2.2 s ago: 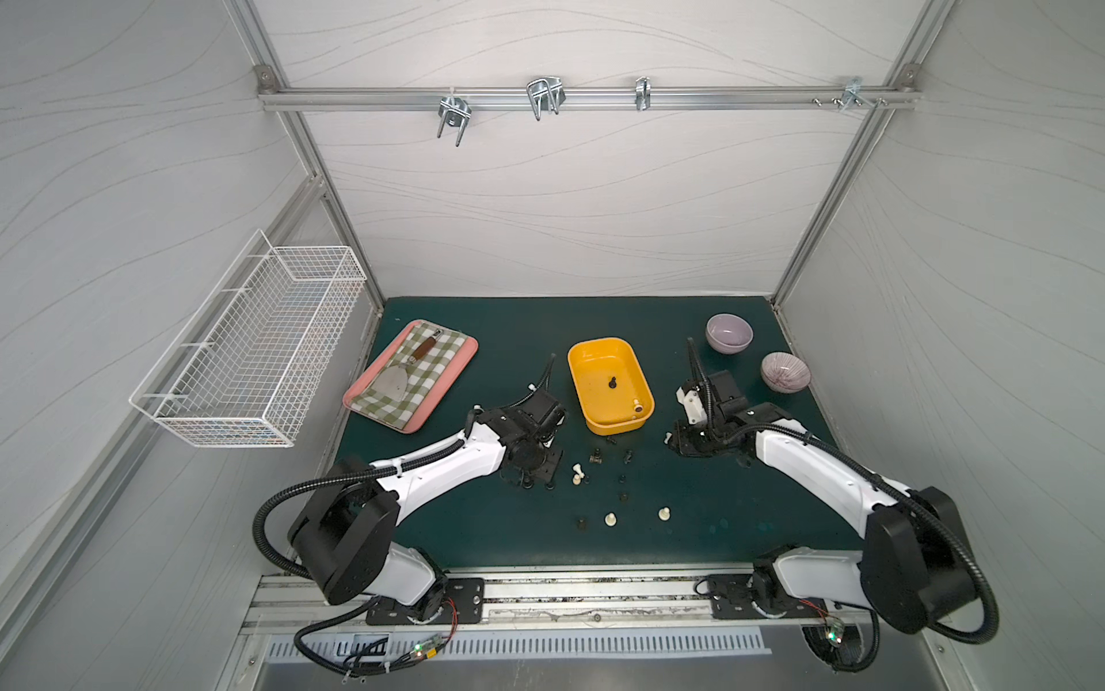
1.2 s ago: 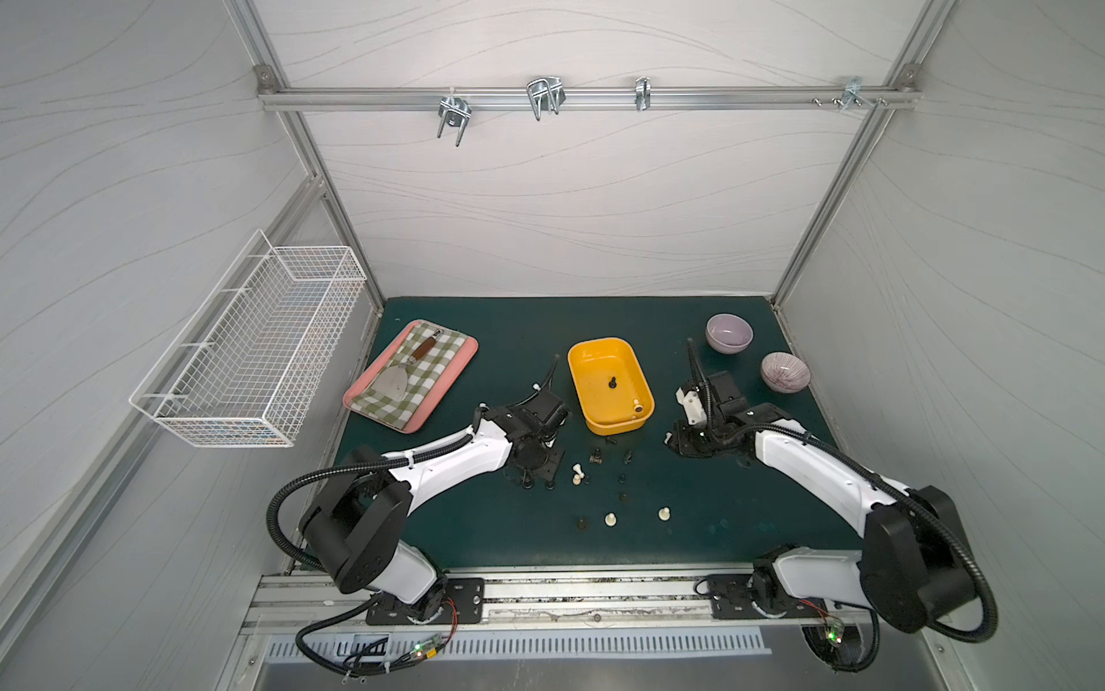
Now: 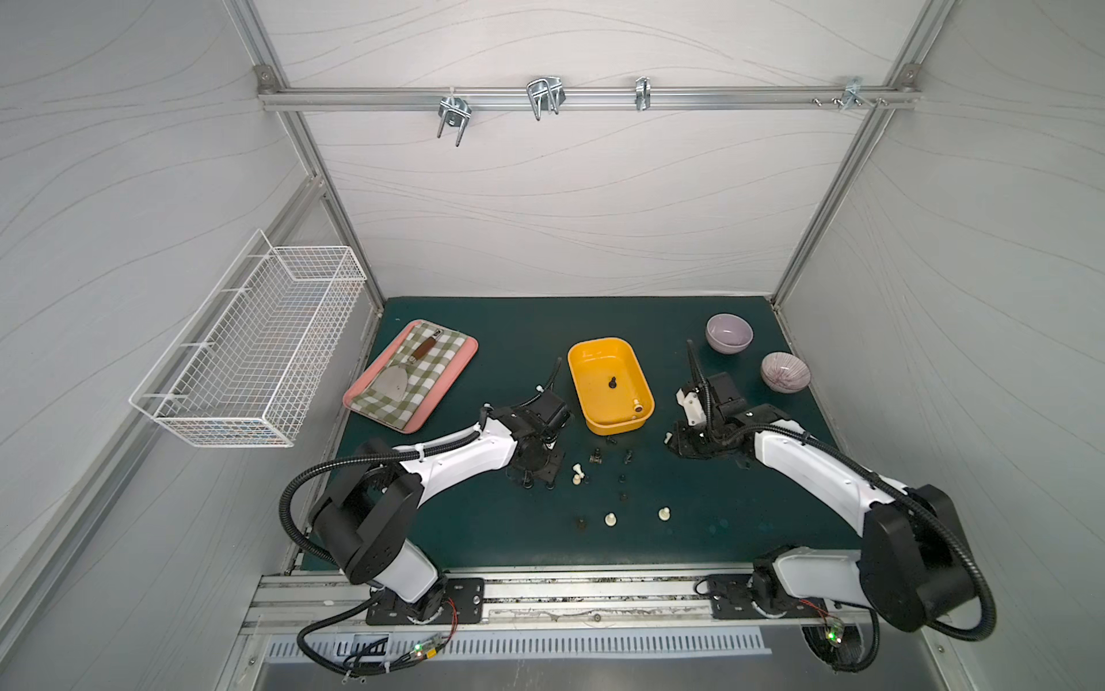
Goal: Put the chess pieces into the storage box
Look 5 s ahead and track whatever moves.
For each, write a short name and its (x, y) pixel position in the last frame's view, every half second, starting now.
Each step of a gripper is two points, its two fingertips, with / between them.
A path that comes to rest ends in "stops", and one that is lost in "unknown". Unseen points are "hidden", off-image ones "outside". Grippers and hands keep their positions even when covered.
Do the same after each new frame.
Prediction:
left gripper: (549, 475)/(554, 465) (551, 472)/(556, 462) (553, 470)/(558, 459) (562, 460)/(567, 450) (580, 440)/(585, 430) (598, 420)/(604, 409) (609, 408)/(615, 396) (607, 408)/(616, 392) (605, 407)/(615, 388) (600, 404)/(611, 384) (595, 404)/(606, 384)

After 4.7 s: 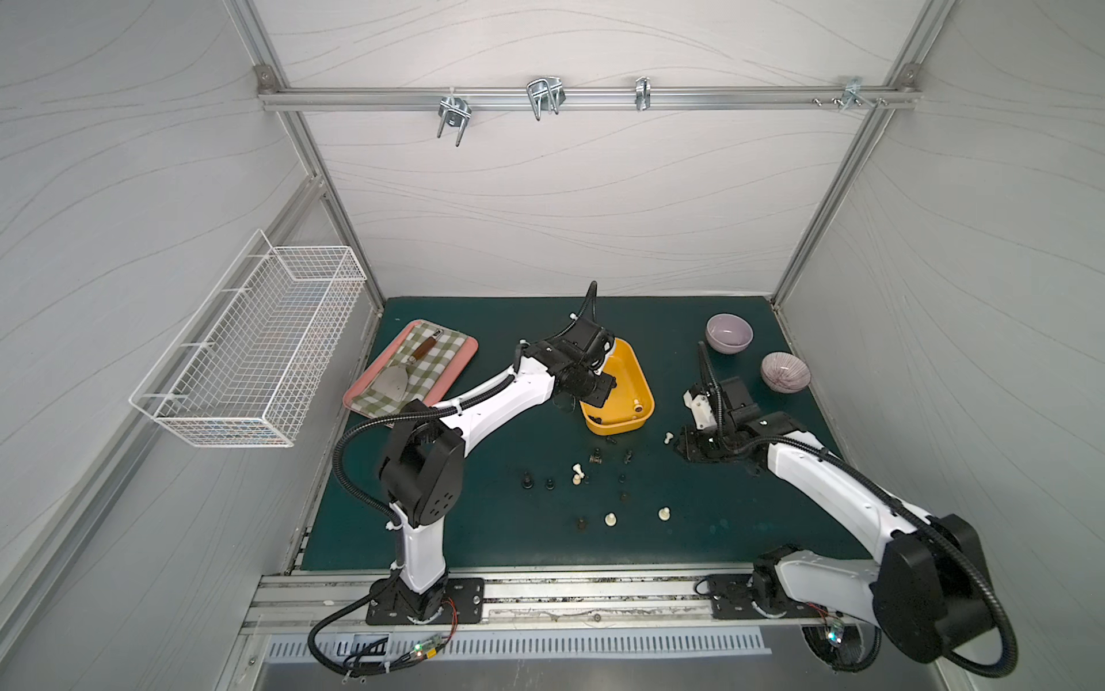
left gripper: (599, 404)/(611, 384) (592, 404)/(603, 384) (584, 409)/(594, 387) (574, 414)/(582, 391) (563, 419)/(573, 396) (558, 422)/(568, 399) (554, 425)/(564, 401) stops
right gripper: (673, 447)/(682, 458) (673, 447)/(682, 458) (673, 447)/(682, 458) (675, 447)/(682, 458) (675, 447)/(682, 458) (670, 462)/(679, 473) (665, 481)/(675, 491) (659, 499)/(671, 509) stops

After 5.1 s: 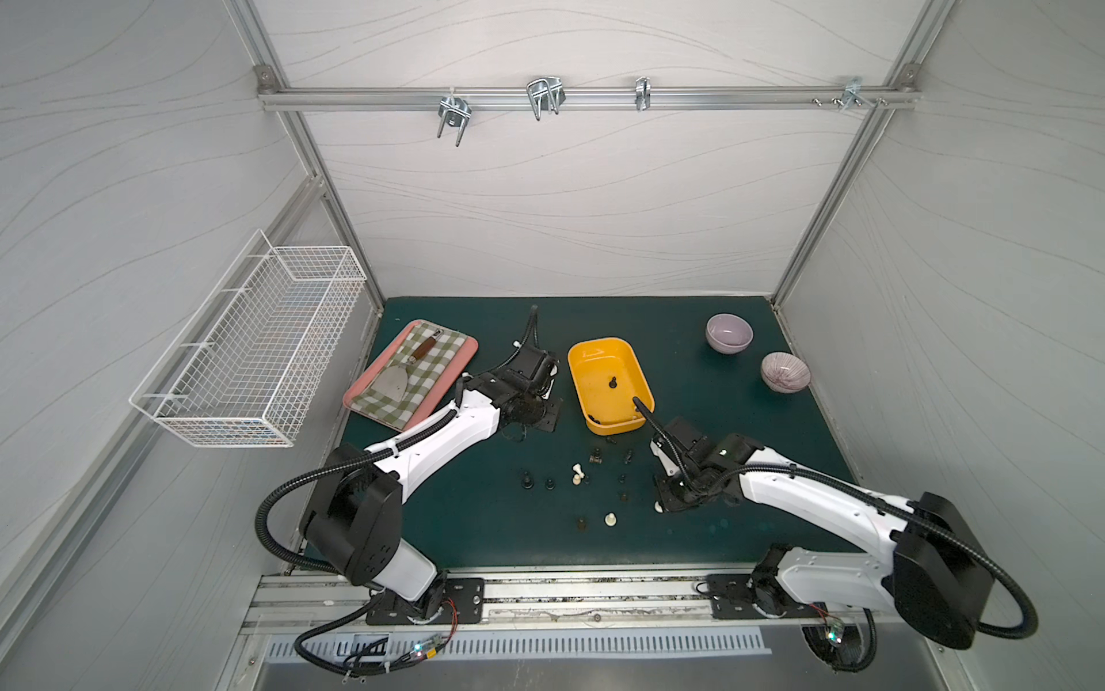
cream chess piece: (660, 506) (648, 441) (639, 405) (635, 391) (634, 396) (634, 400) (635, 409) stops
left gripper: (549, 428)/(559, 404) (548, 430)/(558, 406) (545, 433)/(554, 409) (540, 438)/(549, 413) (537, 443)/(545, 417) (535, 446)/(544, 420) (533, 449)/(542, 423) (529, 459)/(537, 434) (525, 469)/(531, 444) (522, 478)/(527, 454) (526, 482)/(532, 459)
right gripper: (656, 501)/(665, 508) (646, 436)/(655, 443) (639, 400)/(646, 406) (633, 386)/(642, 393) (632, 390)/(641, 396) (630, 390)/(641, 397) (628, 385)/(641, 394) (636, 393)/(647, 403) (643, 401)/(654, 411) (649, 408)/(660, 418) (650, 410)/(660, 420)

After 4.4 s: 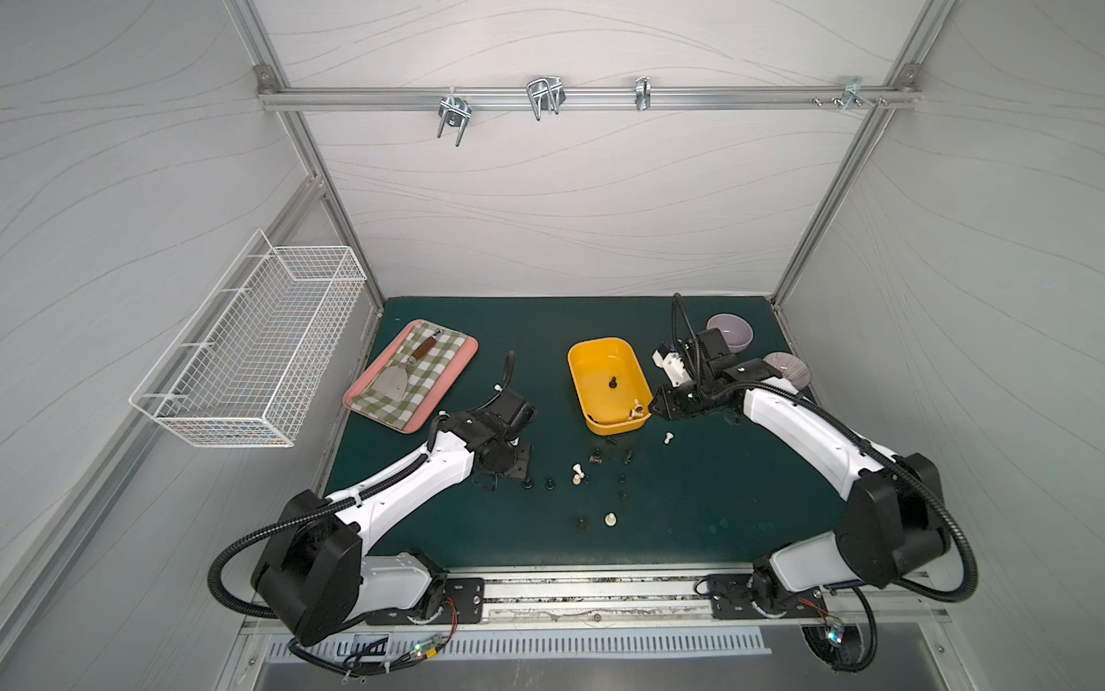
left gripper: (521, 477)/(527, 453) (525, 481)/(531, 458) (528, 485)/(535, 464) (530, 486)/(536, 468) (530, 484)/(535, 472) (530, 484)/(535, 473) (533, 477)/(538, 466) (545, 452)/(550, 441) (565, 420)/(571, 409) (580, 403)/(586, 393) (590, 397)/(595, 387)
right gripper: (649, 408)/(660, 418) (650, 410)/(660, 419) (651, 412)/(661, 421) (651, 413)/(662, 422) (652, 413)/(663, 423) (653, 414)/(663, 423) (654, 415)/(664, 425) (656, 417)/(666, 428) (661, 425)/(672, 435) stops

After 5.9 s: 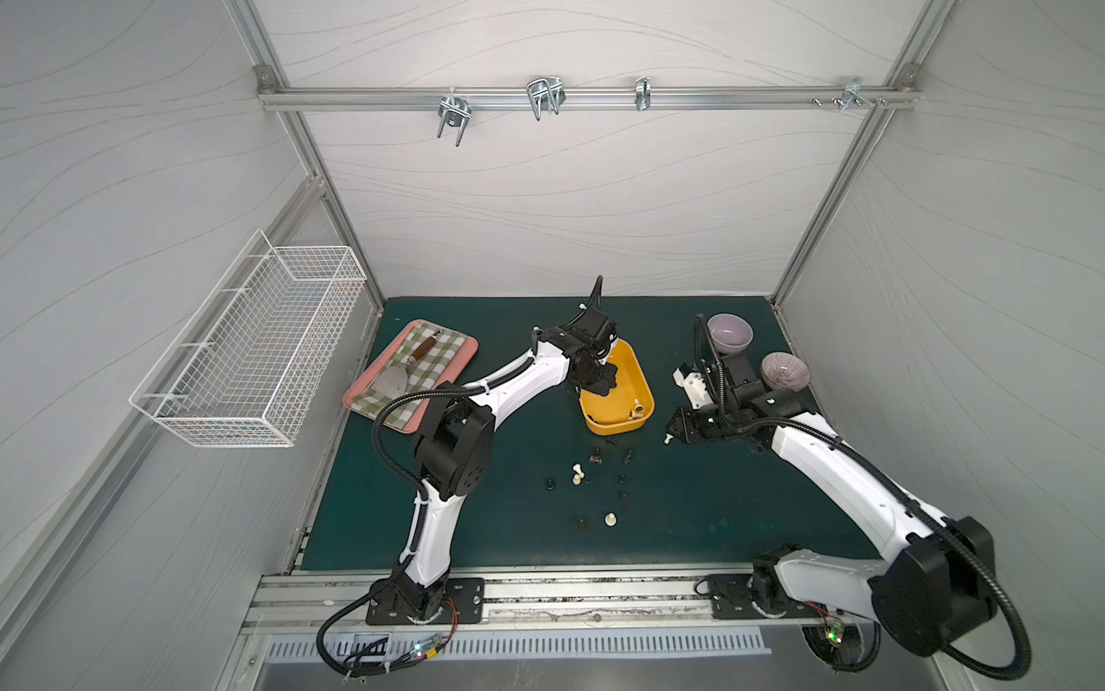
left gripper: (604, 390)/(610, 380) (608, 389)/(613, 378) (606, 392)/(611, 382) (603, 392)/(615, 375) (577, 377)/(585, 354) (548, 414)/(558, 390) (534, 438)/(541, 414) (530, 449)/(537, 425) stops

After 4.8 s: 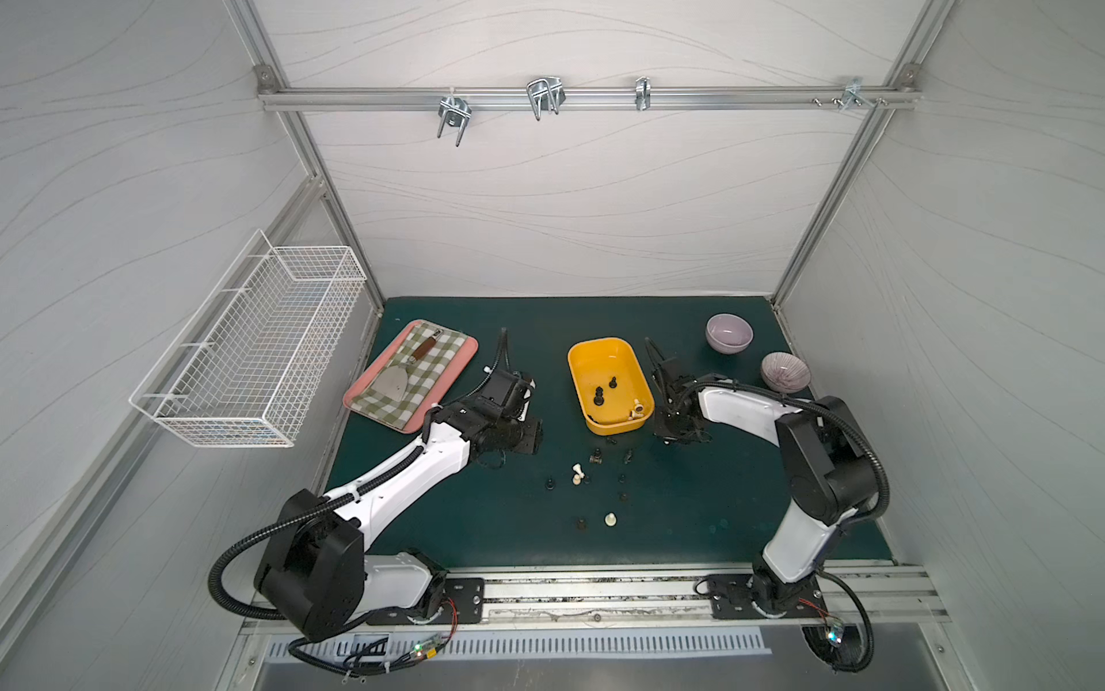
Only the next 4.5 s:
small white pawn: (668, 437) (668, 437) (668, 435) hidden hidden hidden hidden hidden (625, 402) (632, 401)
right gripper: (658, 430)/(666, 441) (661, 432)/(668, 439) (661, 425)/(668, 432) (660, 402)/(666, 409) (648, 386)/(655, 393) (631, 389)/(638, 396) (626, 390)/(633, 397) (624, 386)/(631, 396) (627, 382)/(635, 396) (653, 385)/(658, 398)

